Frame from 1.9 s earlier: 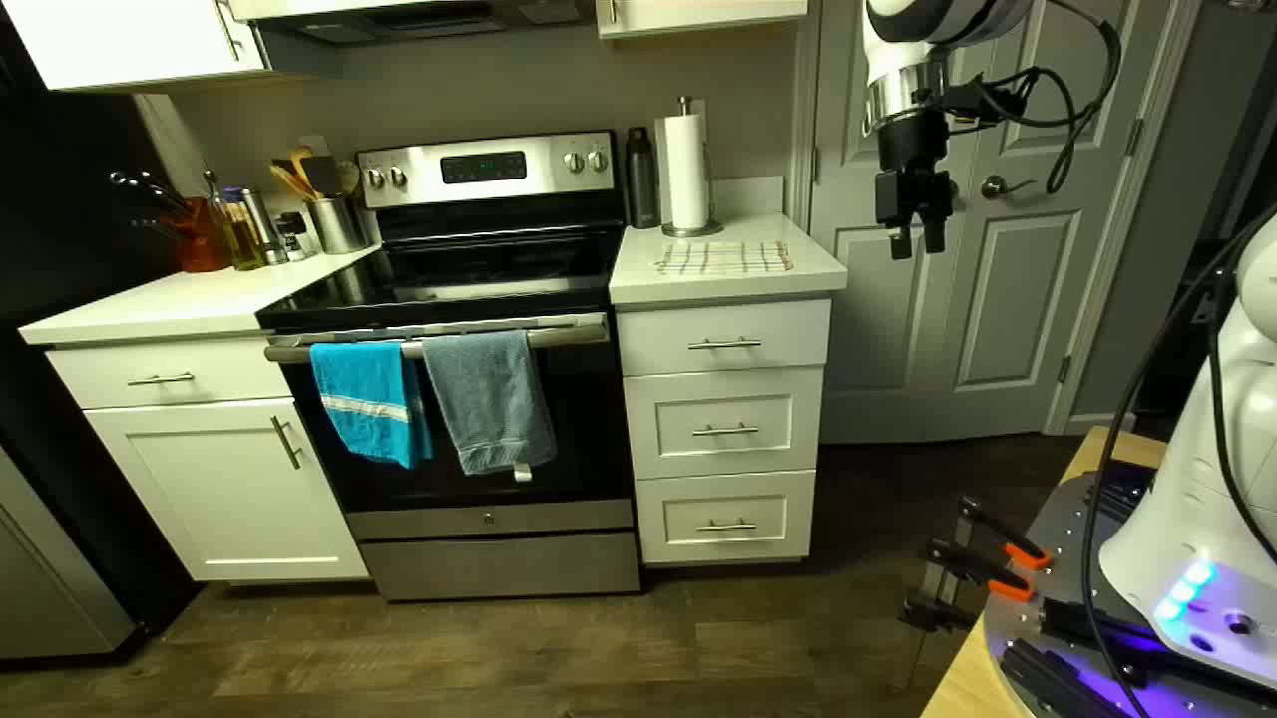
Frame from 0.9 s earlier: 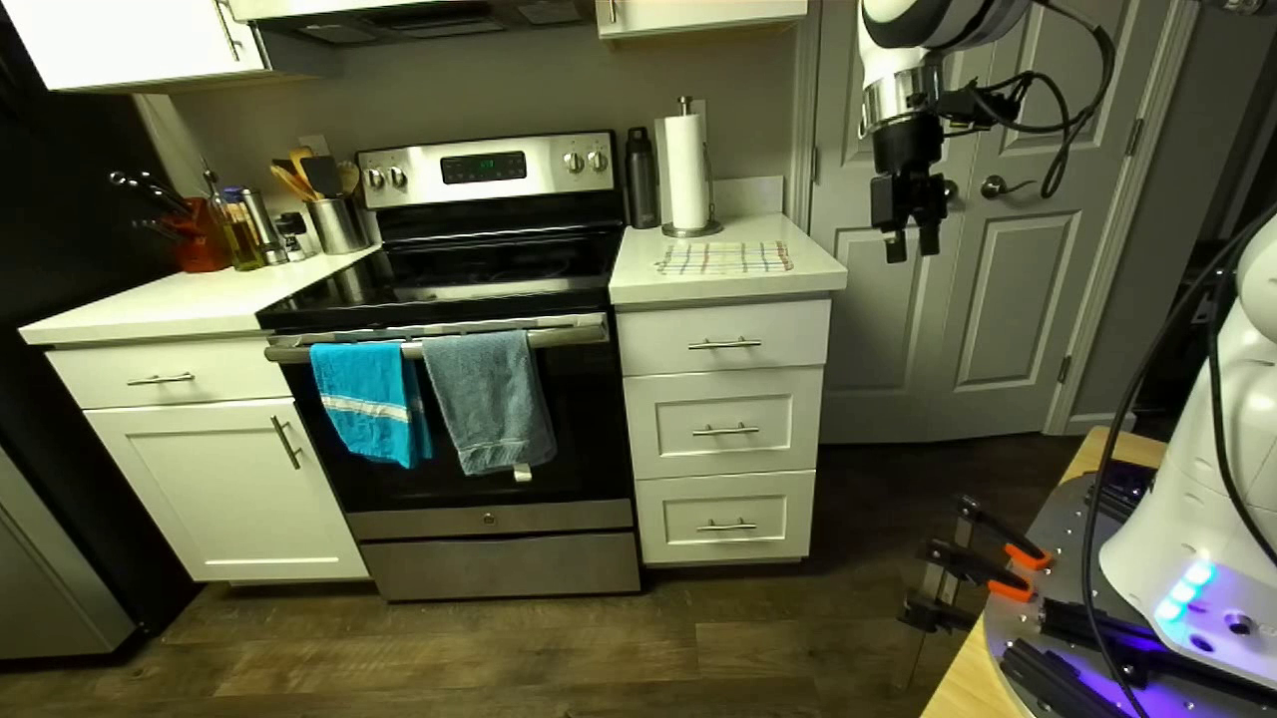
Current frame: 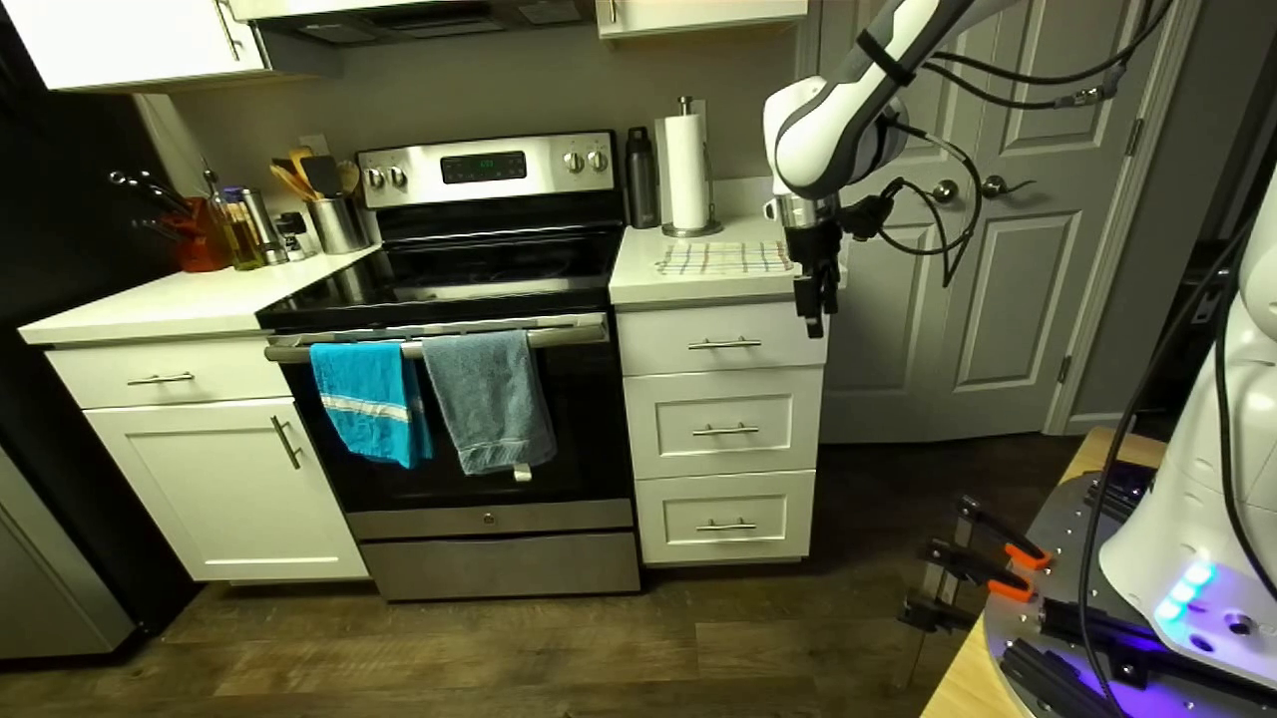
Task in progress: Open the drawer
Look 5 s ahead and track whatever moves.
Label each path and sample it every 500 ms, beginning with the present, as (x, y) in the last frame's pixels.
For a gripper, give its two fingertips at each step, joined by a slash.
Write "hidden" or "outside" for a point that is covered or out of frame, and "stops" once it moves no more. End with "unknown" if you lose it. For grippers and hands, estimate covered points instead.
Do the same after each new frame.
gripper: (833, 314)/(818, 337) (782, 329)/(780, 356) (741, 336)/(748, 367) (730, 333)/(740, 366) (730, 333)/(740, 366) (727, 336)/(739, 370) (717, 338)/(728, 373) (716, 332)/(724, 369) (726, 332)/(730, 368) (721, 344)/(722, 380) (719, 349)/(713, 382)

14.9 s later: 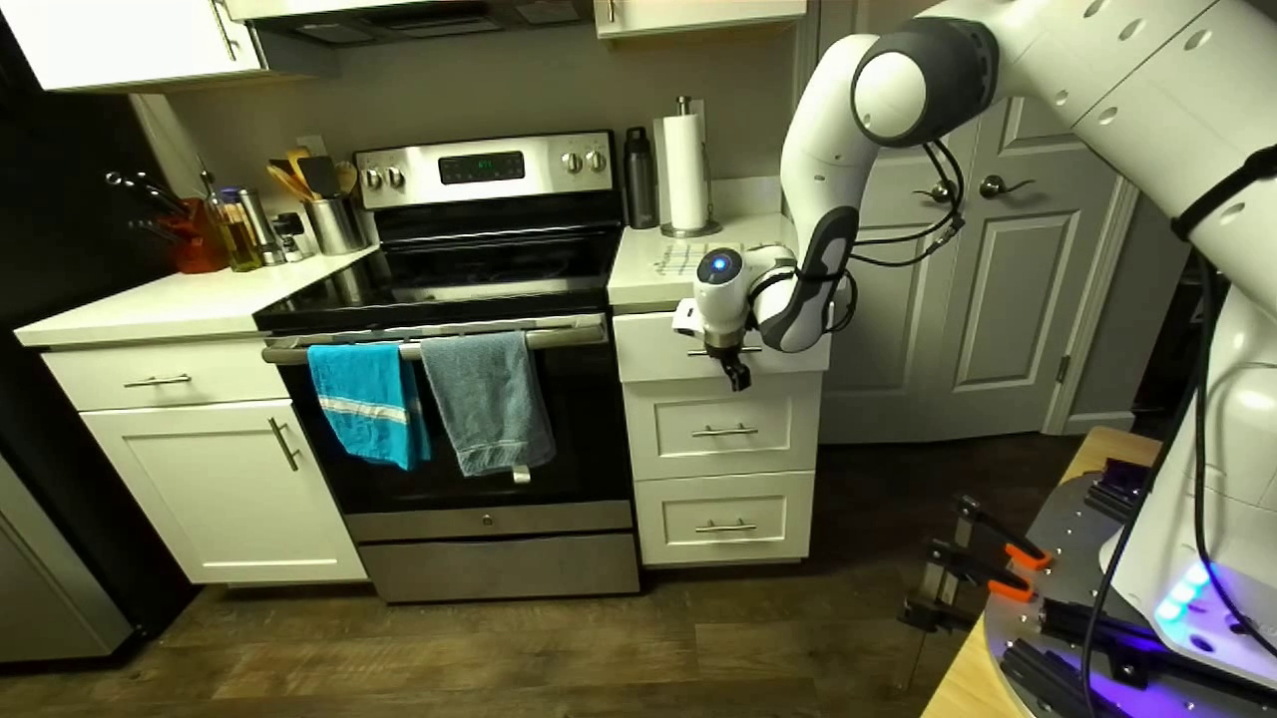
white cutlery drawer: (722, 343) (722, 343) (722, 343) (722, 343) (722, 343) (725, 352) (728, 363) (734, 378) (740, 393) stops
gripper: (714, 357)/(735, 388) (714, 357)/(735, 387) (714, 356)/(735, 387) (714, 357)/(736, 388) (714, 359)/(737, 390) (715, 371)/(739, 404) (716, 389)/(741, 426) (717, 413)/(741, 456) (720, 442)/(744, 491) stops

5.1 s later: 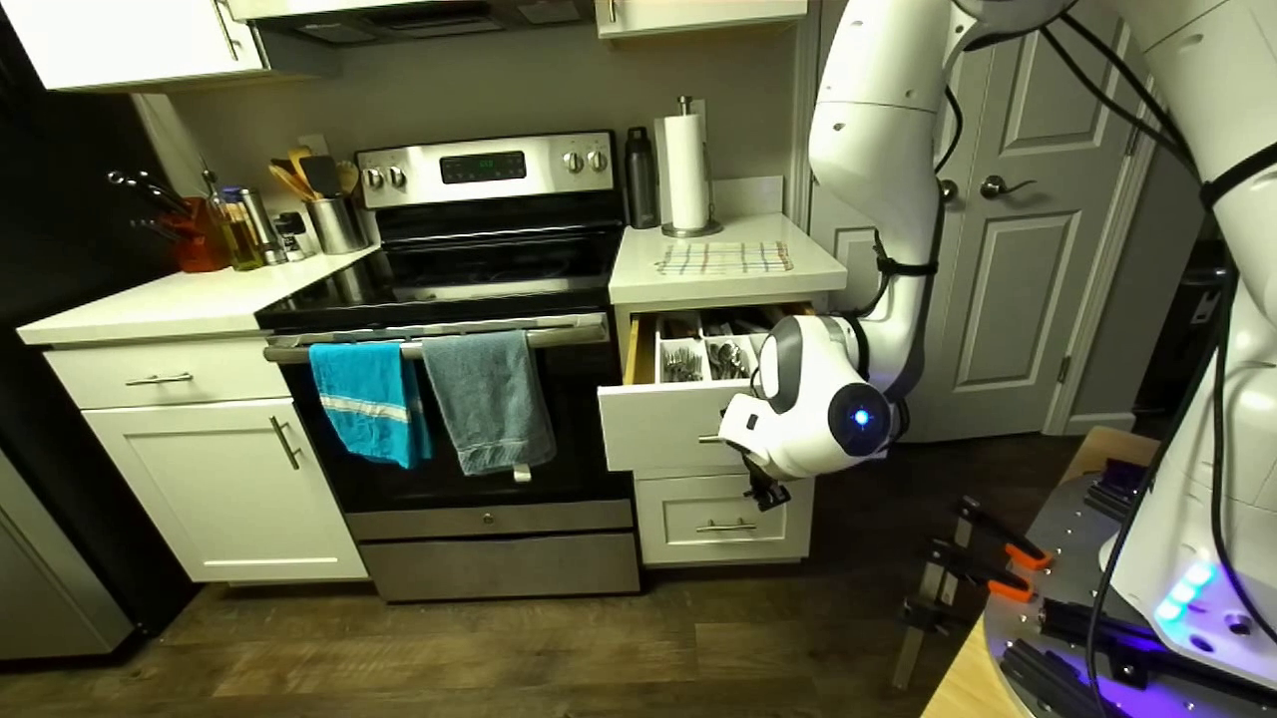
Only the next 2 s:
gripper: (725, 439)/(745, 490) (731, 412)/(739, 470) (719, 350)/(718, 412) (739, 292)/(722, 351) (755, 265)/(727, 319)

